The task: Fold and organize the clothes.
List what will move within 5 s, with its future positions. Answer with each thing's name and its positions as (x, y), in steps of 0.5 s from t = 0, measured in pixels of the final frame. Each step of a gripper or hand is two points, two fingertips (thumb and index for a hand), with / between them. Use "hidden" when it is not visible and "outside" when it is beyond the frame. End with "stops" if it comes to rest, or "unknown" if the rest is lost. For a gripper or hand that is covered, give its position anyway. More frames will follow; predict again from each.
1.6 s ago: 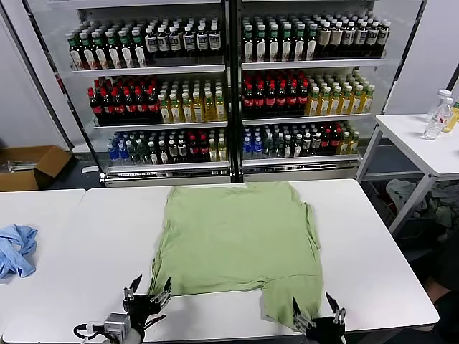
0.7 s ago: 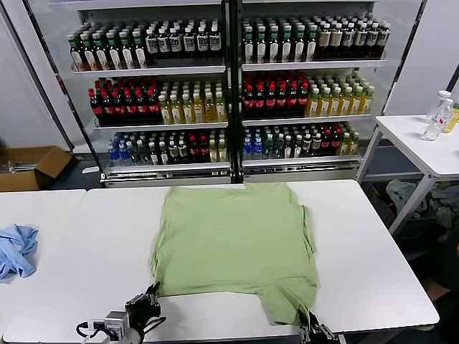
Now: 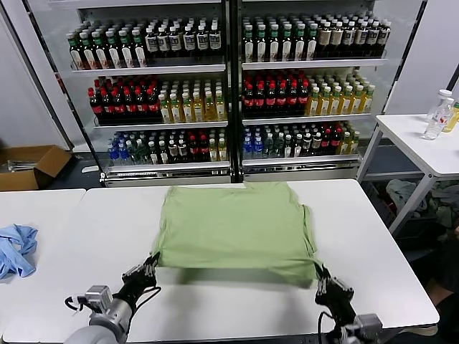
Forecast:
light green polo shirt: (236, 230) (234, 226) (233, 221) (232, 219) (232, 219) (233, 221) (235, 232) (235, 245) (233, 255) stops
grey handheld controller: hidden hidden hidden (455, 203) (452, 207) (455, 213) hidden hidden hidden (445, 176) (436, 181)
human hand: outside outside outside (458, 215)/(440, 214) (458, 221)/(437, 223) outside outside outside outside (458, 185)/(427, 183) (453, 177)/(419, 191)
robot's left gripper: (160, 247)/(161, 247) (166, 228)/(167, 228) (161, 229)/(164, 229) (147, 234)/(165, 234) (155, 239)/(167, 239) (162, 243)/(164, 243) (163, 261)/(165, 261) (146, 283)/(150, 283) (125, 264)/(148, 263) (131, 228)/(158, 227) (150, 215)/(175, 216)
robot's right gripper: (316, 249)/(314, 249) (305, 223)/(302, 223) (294, 218)/(286, 221) (314, 232)/(290, 237) (309, 247)/(293, 249) (304, 250)/(302, 250) (311, 259)/(309, 260) (320, 272)/(313, 275) (328, 247)/(304, 255) (309, 208)/(283, 214) (293, 192)/(270, 196)

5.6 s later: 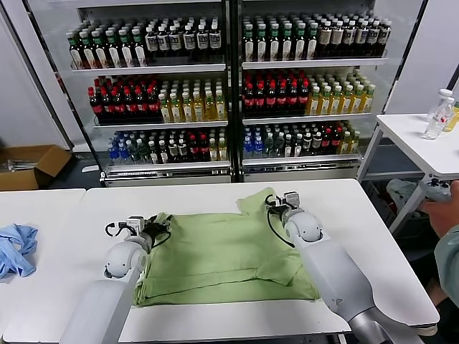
light green polo shirt: (231, 256) (231, 255) (233, 254) (232, 260) (229, 269) (228, 272) (228, 271) (215, 270) (176, 265) (153, 260) (169, 262)
grey handheld controller: (439, 191) (448, 182) (457, 183) (458, 195) (458, 211) hidden hidden (454, 230) (448, 202) hidden hidden
human hand: (454, 182)/(423, 205) (457, 188)/(433, 198) outside outside outside outside outside (458, 241)/(441, 245) (458, 211)/(424, 214) outside outside
robot's left gripper: (160, 219)/(172, 218) (167, 222)/(169, 222) (163, 216)/(164, 216) (153, 223)/(154, 223) (151, 247)/(152, 247) (143, 257)/(156, 258) (137, 268)/(164, 265) (142, 270)/(152, 268) (81, 247)/(83, 247) (107, 223)/(109, 222) (193, 230)/(194, 230)
robot's right gripper: (279, 203)/(266, 205) (268, 202)/(266, 202) (276, 191)/(274, 191) (291, 204)/(290, 205) (295, 239)/(293, 239) (303, 258)/(287, 262) (312, 266)/(284, 272) (313, 264)/(286, 270) (312, 260)/(285, 266) (315, 260)/(288, 266) (319, 259)/(291, 264)

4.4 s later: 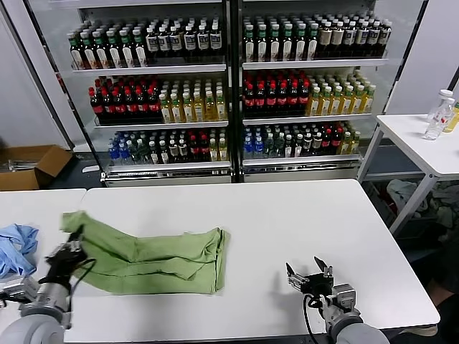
light green polo shirt: (149, 260) (166, 261) (182, 263) (186, 263) (186, 263) (185, 261) (168, 254) (150, 247) (142, 241) (173, 244) (204, 246)
human hand: outside outside outside (456, 228)/(424, 233) (457, 234)/(440, 238) (450, 229)/(436, 242) outside outside outside outside outside
robot's left gripper: (87, 225)/(89, 225) (181, 227)/(182, 226) (213, 238)/(224, 236) (147, 245)/(170, 238) (148, 255)/(163, 249) (155, 253)/(158, 252) (130, 240)/(131, 240) (78, 212)/(79, 211) (182, 221)/(184, 221) (245, 221)/(252, 220) (197, 217)/(219, 213)
robot's right gripper: (314, 260)/(287, 266) (319, 259)/(291, 264) (317, 257)/(290, 262) (314, 259)/(286, 264) (316, 259)/(289, 264) (317, 258)/(289, 262) (316, 255)/(289, 259) (315, 253)/(287, 258) (325, 248)/(296, 253) (330, 239)/(301, 243) (281, 233)/(256, 237)

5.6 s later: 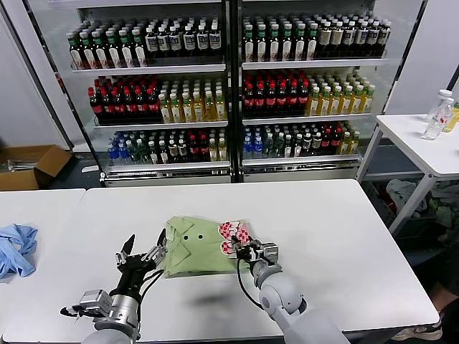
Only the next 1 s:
light green polo shirt: (209, 247) (238, 238) (250, 238)
robot's left gripper: (136, 234)/(166, 228) (131, 238)/(161, 233) (133, 241)/(164, 238)
robot's right gripper: (244, 239)/(232, 241) (269, 225)/(267, 226) (300, 217)/(284, 220)

